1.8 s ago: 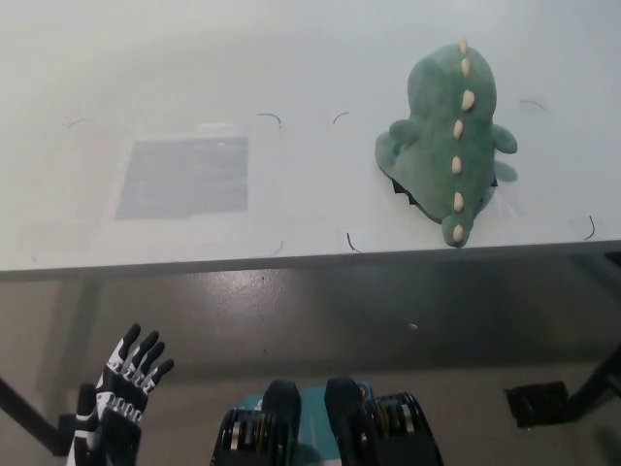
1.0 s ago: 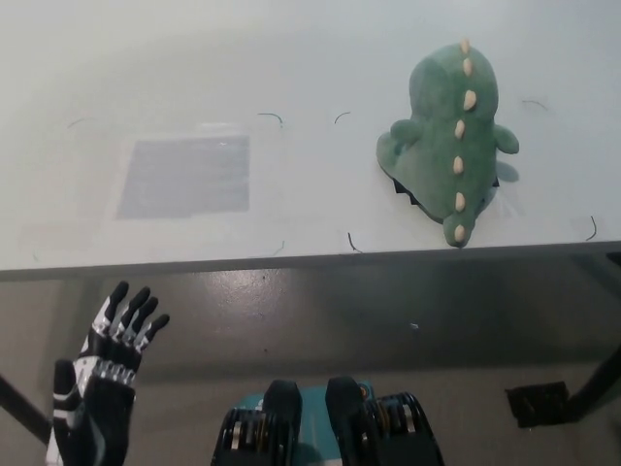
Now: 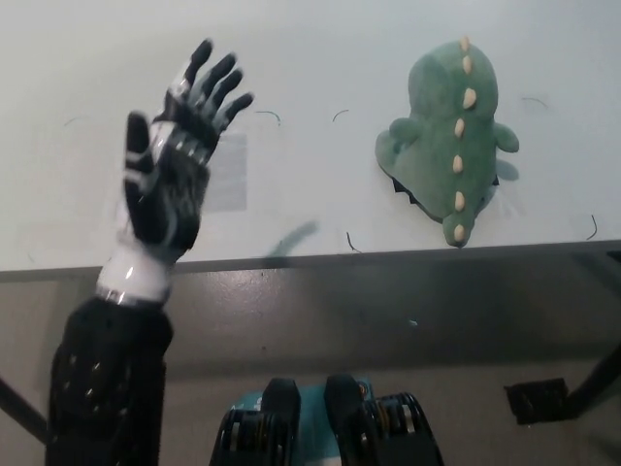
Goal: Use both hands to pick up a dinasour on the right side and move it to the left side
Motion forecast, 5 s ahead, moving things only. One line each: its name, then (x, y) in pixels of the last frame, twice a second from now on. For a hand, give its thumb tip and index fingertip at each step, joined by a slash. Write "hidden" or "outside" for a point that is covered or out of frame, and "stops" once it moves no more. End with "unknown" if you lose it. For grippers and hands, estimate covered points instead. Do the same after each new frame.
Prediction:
left robot hand: (137, 115)/(208, 42) (198, 30)/(254, 0) (243, 31)/(289, 8) (285, 60)/(322, 52) (353, 17)/(378, 15) (387, 0)/(398, 0) (375, 17)/(379, 34) (356, 40)/(360, 68) (353, 57)/(357, 85) (359, 66)/(363, 93) (364, 66)/(367, 93)
right robot hand: outside outside outside (614, 158)/(619, 85) (594, 121)/(619, 54) (579, 104)/(619, 41) (592, 114)/(619, 53) (607, 145)/(619, 85) (597, 165)/(619, 109) (581, 169)/(619, 118) (532, 164)/(573, 112)

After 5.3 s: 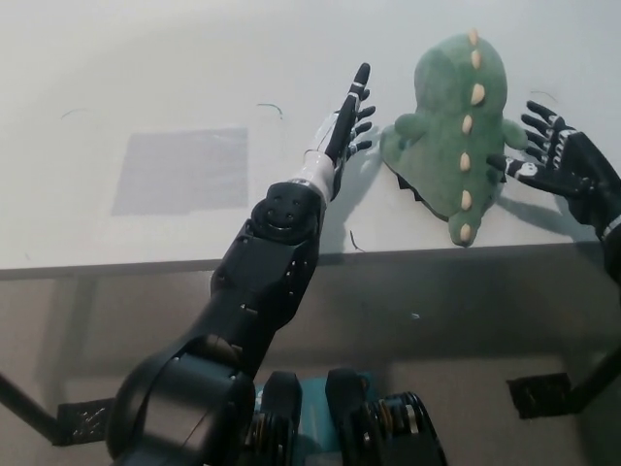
green plush dinosaur: (449, 142) (446, 137) (454, 127) (457, 132) (442, 137) (402, 145) (313, 154) (248, 170) (206, 175) (192, 177) (195, 174)
left robot hand: (366, 65)/(368, 91) (392, 45)/(393, 76) (408, 30)/(410, 64) (411, 38)/(415, 73) (397, 52)/(401, 84) (354, 77)/(360, 102) (257, 97)/(266, 114) (182, 129)/(195, 135) (135, 130)/(148, 131) (117, 123)/(129, 121) (119, 112)/(134, 122)
right robot hand: (488, 159)/(528, 104) (452, 131)/(492, 74) (454, 114)/(497, 57) (453, 115)/(498, 61) (433, 129)/(481, 72) (386, 151)/(437, 89) (298, 161)/(341, 94) (235, 186)/(269, 107) (202, 198)/(233, 111) (188, 198)/(221, 116) (189, 193)/(220, 114)

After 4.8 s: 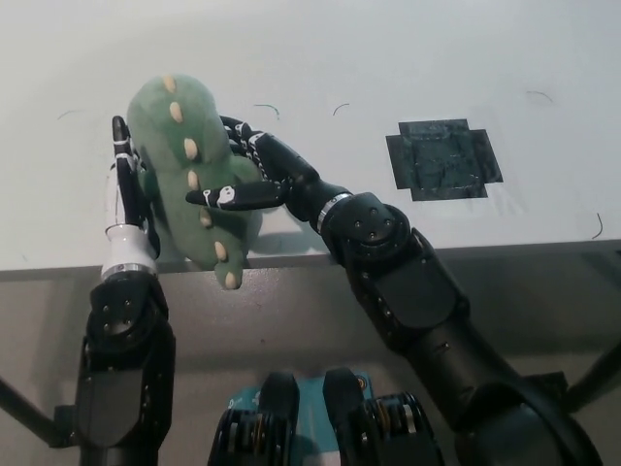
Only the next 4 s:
green plush dinosaur: (192, 179) (199, 168) (206, 162) stops
left robot hand: (117, 118)/(131, 125) (122, 102)/(138, 116) (128, 95)/(148, 111) (134, 90)/(154, 107) (121, 91)/(143, 107) (89, 106)/(113, 117) (66, 137)/(90, 136) (78, 163)/(107, 142) (101, 197)/(133, 168)
right robot hand: (187, 197)/(218, 118) (191, 186)/(222, 108) (199, 180)/(230, 102) (206, 177)/(236, 99) (231, 162)/(264, 94) (259, 142)/(292, 78) (305, 137)/(334, 53) (387, 170)/(413, 70) (488, 221)/(525, 118)

